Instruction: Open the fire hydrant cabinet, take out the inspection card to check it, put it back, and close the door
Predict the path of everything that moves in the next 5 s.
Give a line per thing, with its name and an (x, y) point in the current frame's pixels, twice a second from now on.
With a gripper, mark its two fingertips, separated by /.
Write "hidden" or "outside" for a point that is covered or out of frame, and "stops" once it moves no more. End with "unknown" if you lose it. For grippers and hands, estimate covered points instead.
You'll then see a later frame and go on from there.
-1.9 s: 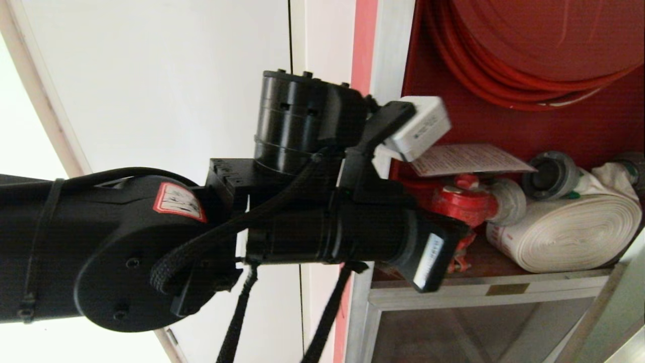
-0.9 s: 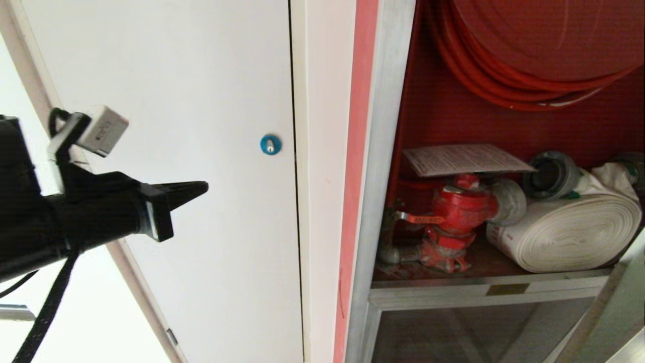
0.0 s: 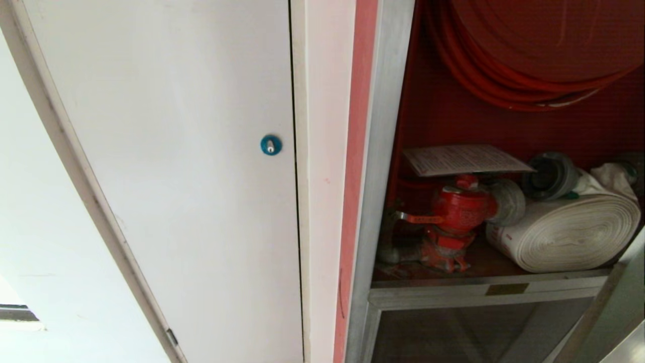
frosted glass cabinet door: (617, 315) (617, 315) (617, 315) (617, 315) (617, 315) (617, 315) (616, 314) (585, 240) (552, 144) (523, 121) (516, 116)

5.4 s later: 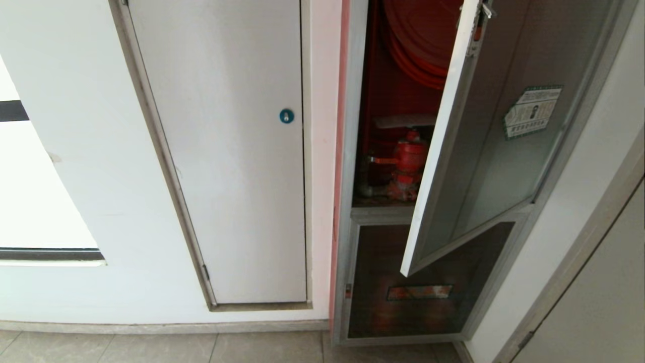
right gripper: outside outside outside outside outside outside outside (565, 225)/(569, 220) (518, 192)/(523, 188) (459, 150)/(464, 148) (426, 117)/(432, 116)

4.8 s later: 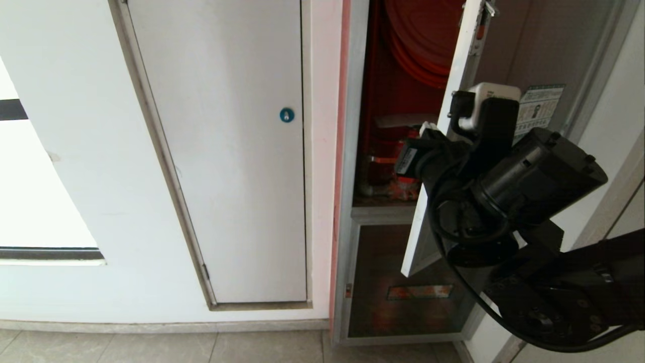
frosted glass cabinet door: (511, 114) (512, 114) (513, 115) (516, 116) (518, 117) (525, 121) (532, 126) (544, 137) (556, 151) (570, 162) (582, 165)
right gripper: (423, 125)/(429, 124) (430, 105)/(436, 104) (433, 97)/(439, 96) (434, 95)/(440, 94) (435, 93)/(441, 92) (453, 91)/(459, 90) (473, 89)/(479, 88) (508, 76)/(514, 76) (548, 64)/(555, 63) (579, 55)/(586, 53) outside

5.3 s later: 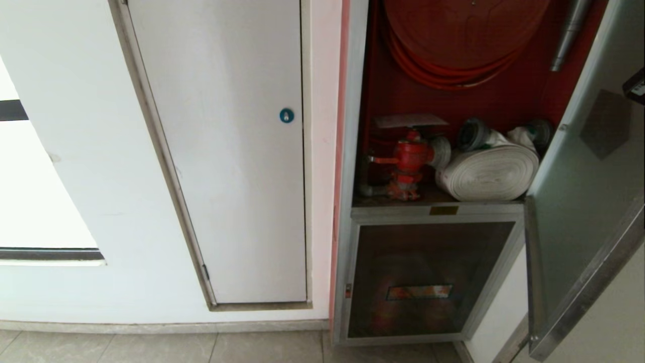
frosted glass cabinet door: (591, 166) (598, 180) (601, 175) (603, 168) (603, 162) (603, 157) stops

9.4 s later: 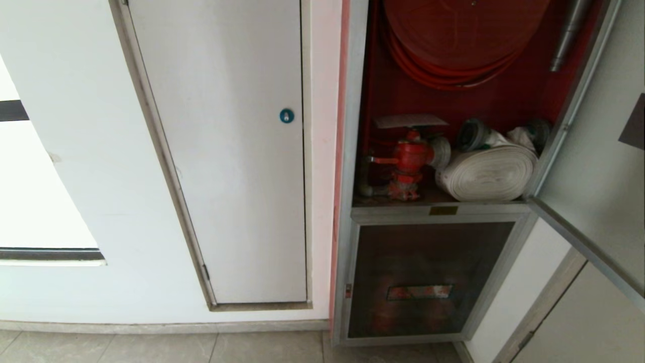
frosted glass cabinet door: (604, 153) (604, 153) (604, 153) (604, 153) (609, 167) (618, 195) (629, 226) hidden hidden hidden hidden

